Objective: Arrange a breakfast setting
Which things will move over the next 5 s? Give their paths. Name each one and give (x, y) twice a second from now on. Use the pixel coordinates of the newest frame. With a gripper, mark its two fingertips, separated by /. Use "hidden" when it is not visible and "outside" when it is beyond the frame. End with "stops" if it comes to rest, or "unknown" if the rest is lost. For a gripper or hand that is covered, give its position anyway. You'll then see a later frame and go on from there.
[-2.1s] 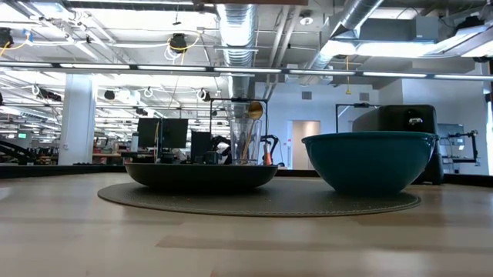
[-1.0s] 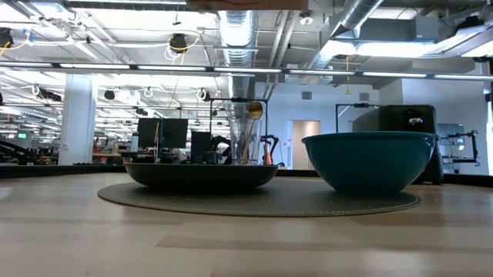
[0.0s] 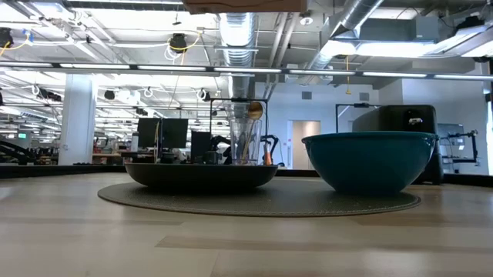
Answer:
pink cereal box: (245, 6) (245, 3) (210, 11) (195, 21) (180, 31) (169, 42) (160, 54) (153, 69) (147, 85) (142, 100) (143, 108)
robot's left gripper: outside outside outside outside outside (160, 18)/(160, 18) (153, 19)/(153, 19) (139, 63)/(139, 63) (122, 102)/(122, 102) (119, 105)/(120, 105) (117, 114)/(124, 113)
robot's right gripper: outside outside outside outside outside (258, 41)/(265, 51) (230, 68)/(230, 68) (210, 72)/(210, 73) (193, 85)/(194, 85) stops

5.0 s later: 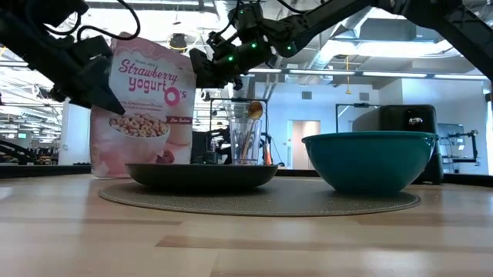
robot's left gripper: (117, 114)/(124, 113) (103, 100)/(110, 96) (83, 85)/(87, 76) (86, 67)/(88, 56) (83, 40)/(81, 24) (92, 25)/(89, 5) outside outside outside outside outside
robot's right gripper: (191, 85)/(192, 85) (191, 85)/(192, 86) (193, 93)/(194, 93) (206, 74)/(212, 75) (240, 6)/(243, 13) outside outside outside (355, 11)/(357, 16) (368, 48)/(378, 51) (385, 84)/(395, 85)

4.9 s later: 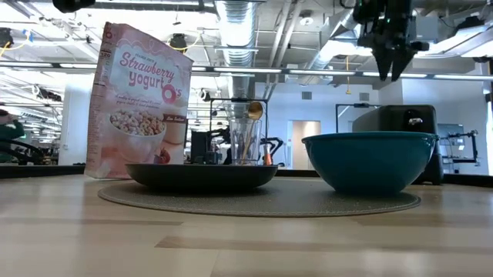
bagel half: hidden hidden hidden hidden hidden hidden hidden hidden (348, 65) (297, 51) (260, 56)
robot's right gripper: (385, 81)/(395, 81) (385, 100)/(395, 100) (392, 113)/(401, 111) (393, 117)/(402, 116) (389, 111)/(399, 110) (393, 118)/(403, 117) (397, 119)/(400, 119) (390, 96)/(392, 96) (367, 60)/(369, 61) (306, 41)/(308, 43) (276, 49)/(277, 52)

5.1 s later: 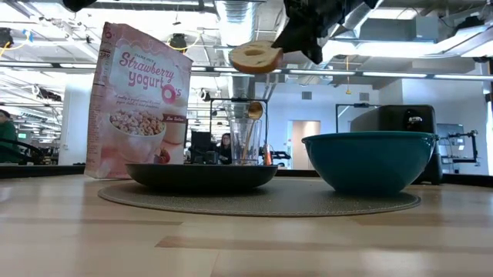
bagel half: (256, 57) (236, 77) (210, 128) (200, 155) (198, 165) (198, 169) stops
robot's left gripper: outside outside outside outside outside (119, 4)/outside outside outside outside outside outside
robot's right gripper: (273, 49)/(274, 52) (257, 68)/(258, 72) (231, 119)/(233, 123) (224, 157)/(226, 161) (223, 152)/(230, 166) (254, 62)/(258, 81) (267, 80)/(272, 95) (268, 86)/(272, 100) (271, 88)/(274, 102) stops

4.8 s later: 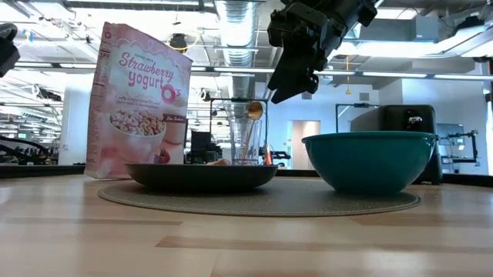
red apple: hidden hidden (108, 5) (177, 22) (238, 69) (246, 104) (245, 130) (246, 146) (246, 157) (248, 158) (250, 158)
robot's left gripper: outside outside (30, 3)/outside (190, 12)/outside (230, 73)/(247, 65) (238, 105)/(256, 101) (237, 126)/(256, 123) (234, 145)/(254, 143) (236, 157)/(255, 156) (239, 158)/(263, 157) (234, 150)/(259, 148)
robot's right gripper: (272, 88)/(275, 102) (276, 60)/(277, 76) (312, 7)/(306, 28) outside/(363, 12) outside/(381, 15) (391, 8)/(383, 23) (390, 9)/(383, 24) (388, 10)/(382, 25) stops

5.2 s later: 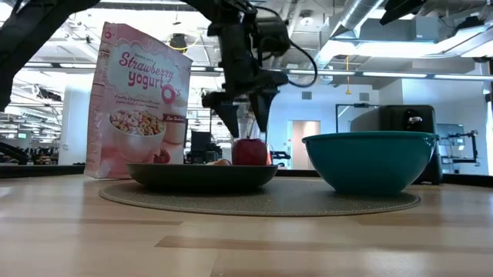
wooden spoon: (250, 131) (250, 131) (250, 131) (250, 131) (250, 131) (250, 131) (250, 131) (249, 127) (251, 107) (262, 63) (279, 32)
robot's left gripper: (237, 137)/(261, 132) (245, 95)/(268, 84) (248, 27)/(265, 6) outside outside outside outside outside outside outside outside
robot's right gripper: (386, 11)/(381, 25) (386, 11)/(381, 25) (373, 12)/(367, 24) (294, 29)/(299, 37) (264, 73)/(273, 75) (255, 113)/(264, 115) (250, 111)/(256, 112) (251, 111)/(252, 111) (252, 96)/(253, 96) (269, 46)/(270, 47) (282, 16)/(283, 17)

